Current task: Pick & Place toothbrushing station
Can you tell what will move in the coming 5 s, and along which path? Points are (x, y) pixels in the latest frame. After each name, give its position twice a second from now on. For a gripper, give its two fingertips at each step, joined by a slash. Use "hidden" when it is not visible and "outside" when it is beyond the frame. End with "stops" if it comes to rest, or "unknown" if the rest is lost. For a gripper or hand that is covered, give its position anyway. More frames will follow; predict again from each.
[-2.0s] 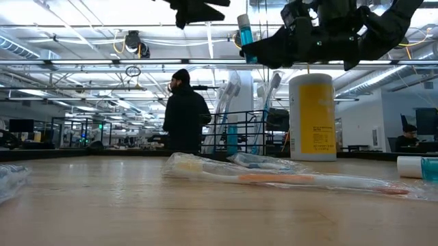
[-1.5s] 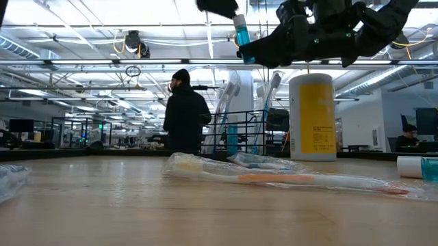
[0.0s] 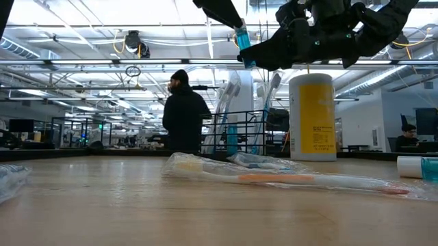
blue mouthwash bottle: (244, 44) (244, 44) (244, 44) (244, 44) (241, 47) (238, 50) (237, 57) (239, 80) (241, 100) (240, 111) (240, 119)
robot's left gripper: (240, 29)/(240, 27) (241, 28)/(241, 26) (241, 29)/(241, 26) (241, 28)/(241, 26) (240, 29)/(240, 27) (235, 32)/(235, 31) (229, 42)/(230, 40) (237, 68)/(238, 67) (237, 86)/(238, 86) (239, 97)/(240, 97) (240, 105)/(242, 105)
robot's right gripper: (241, 53)/(239, 57) (241, 52)/(239, 57) (241, 52)/(239, 57) (241, 53)/(239, 57) (241, 53)/(239, 57) (241, 54)/(240, 59) (250, 42)/(248, 49) (290, 32)/(283, 40) (295, 37)/(287, 44) stops

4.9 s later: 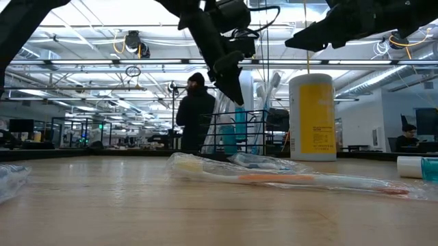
blue mouthwash bottle: (240, 118) (240, 122) (240, 122) (241, 125) (244, 130) (245, 133) stops
robot's left gripper: (239, 103)/(241, 103) (239, 106)/(241, 106) (239, 106)/(241, 106) (240, 106)/(241, 106) (244, 110)/(245, 110) (239, 111)/(240, 112) (238, 87)/(239, 87) (235, 87)/(234, 86) (225, 86)/(224, 87) (204, 33)/(202, 30) (194, 91)/(201, 86)

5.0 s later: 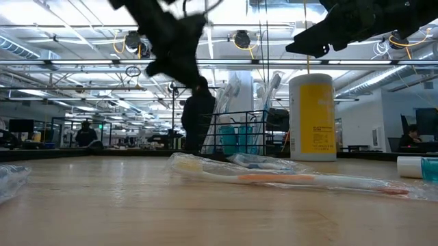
wrapped grey toothbrush: hidden hidden hidden hidden hidden (186, 76) (208, 95) (215, 105) (213, 109) (212, 112) (211, 114)
robot's left gripper: (194, 91)/(201, 86) (171, 138)/(182, 132) (184, 162)/(196, 155) (186, 166)/(189, 164) (186, 133)/(186, 133) (201, 37)/(202, 37) (218, 64)/(219, 64) (215, 92)/(215, 92) (218, 78)/(218, 78) (217, 93)/(218, 93) (220, 86)/(221, 86)
robot's right gripper: (295, 39)/(287, 48) (294, 40)/(286, 46) (293, 39)/(286, 45) (294, 39)/(286, 46) (295, 42)/(287, 48) (294, 40)/(286, 46) (293, 39)/(285, 44) (294, 43)/(286, 48) (291, 34)/(284, 38) (291, 37)/(284, 41) (265, 65)/(263, 68)

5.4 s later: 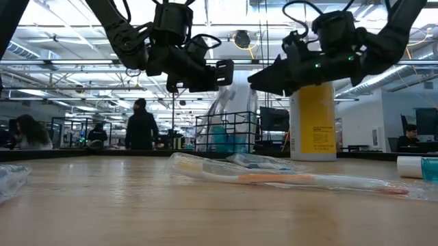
wrapped grey toothbrush: (210, 115) (209, 116) (208, 117) (207, 118) (207, 118) (207, 118) (203, 122) (199, 126) stops
robot's left gripper: (219, 87)/(219, 87) (219, 88)/(219, 88) (219, 84)/(220, 84) (217, 72)/(222, 69) (218, 84)/(224, 80) (221, 88)/(227, 85) (222, 87)/(225, 86) (223, 82)/(224, 82) (201, 101)/(209, 99) (199, 103)/(209, 100) (208, 111)/(210, 110)
robot's right gripper: (249, 83)/(252, 90) (250, 66)/(253, 73) (254, 68)/(257, 74) (254, 67)/(256, 73) (253, 61)/(256, 67) (253, 61)/(256, 66) (253, 64)/(256, 69) stops

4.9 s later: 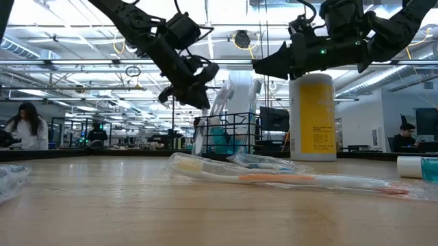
wrapped grey toothbrush: (201, 128) (201, 127) (203, 124) (202, 126) (202, 126) (202, 126) (202, 126) (202, 126) (203, 125) (206, 122) (208, 119)
robot's left gripper: (205, 109)/(210, 108) (212, 105)/(213, 105) (215, 99)/(216, 99) (211, 103)/(212, 103) (211, 103)/(212, 103) (212, 103)/(212, 103) (212, 103)/(213, 103) (213, 102)/(214, 102) (213, 100)/(213, 100) (215, 97)/(215, 97) (228, 93)/(228, 93)
robot's right gripper: (254, 67)/(256, 71) (254, 67)/(256, 71) (254, 67)/(256, 72) (254, 77)/(256, 81) (242, 64)/(245, 67) (246, 105)/(253, 106) (244, 106)/(253, 107) (241, 120)/(250, 120) (242, 124)/(250, 126) stops

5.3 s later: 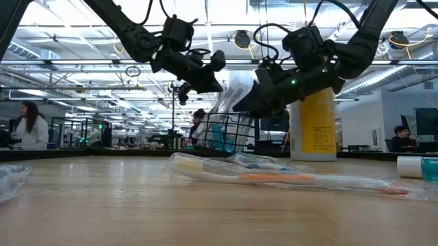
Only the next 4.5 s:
wrapped grey toothbrush: (209, 118) (213, 109) (212, 109) (212, 110) (212, 103) (209, 92) (201, 101) (198, 112) (200, 115) (202, 116)
robot's left gripper: (223, 89)/(224, 89) (226, 75)/(226, 75) (230, 78)/(230, 78) (228, 78)/(228, 78) (227, 65)/(227, 65) (226, 48)/(226, 48) (209, 60)/(209, 60) (203, 80)/(203, 80) (201, 92)/(204, 92) (194, 82)/(200, 80)
robot's right gripper: (244, 128)/(250, 132) (244, 128)/(249, 131) (244, 112)/(249, 117) (245, 107)/(250, 112) (252, 71)/(257, 79) (253, 63)/(257, 72) (253, 62)/(257, 70) (252, 61)/(257, 71) (254, 67)/(258, 76) (254, 69)/(259, 78)

